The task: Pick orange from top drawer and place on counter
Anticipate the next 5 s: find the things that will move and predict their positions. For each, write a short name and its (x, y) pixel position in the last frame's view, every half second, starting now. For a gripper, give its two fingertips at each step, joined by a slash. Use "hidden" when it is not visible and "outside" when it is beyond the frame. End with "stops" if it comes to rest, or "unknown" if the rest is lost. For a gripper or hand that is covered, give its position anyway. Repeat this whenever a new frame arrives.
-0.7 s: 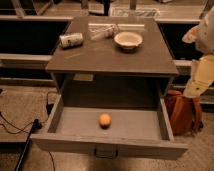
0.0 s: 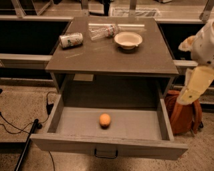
orange: (105, 120) (105, 120) (105, 120) (105, 120) (105, 120) (105, 120) (105, 120) (105, 119) (105, 117) (115, 93) (123, 68)
robot gripper: (182, 102)/(180, 48) (165, 109)/(163, 58) (149, 116)/(147, 67) (131, 121)/(129, 76) (117, 121)/(116, 87) (109, 121)/(109, 101) (104, 125)/(105, 108) (102, 126)/(103, 110) (101, 123)/(101, 109) (111, 100)/(111, 85) (118, 75)/(119, 60)

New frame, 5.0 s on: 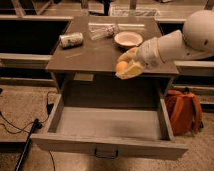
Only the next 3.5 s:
orange: (123, 68) (104, 53) (93, 51) (86, 55) (85, 55) (82, 55) (77, 51) (75, 51)
robot gripper: (118, 75)/(119, 60) (99, 58)/(101, 46) (85, 53)/(89, 45) (78, 54)/(83, 48) (76, 54)/(82, 48) (72, 61)/(84, 45) (72, 63)/(89, 37) (85, 65)/(101, 38)

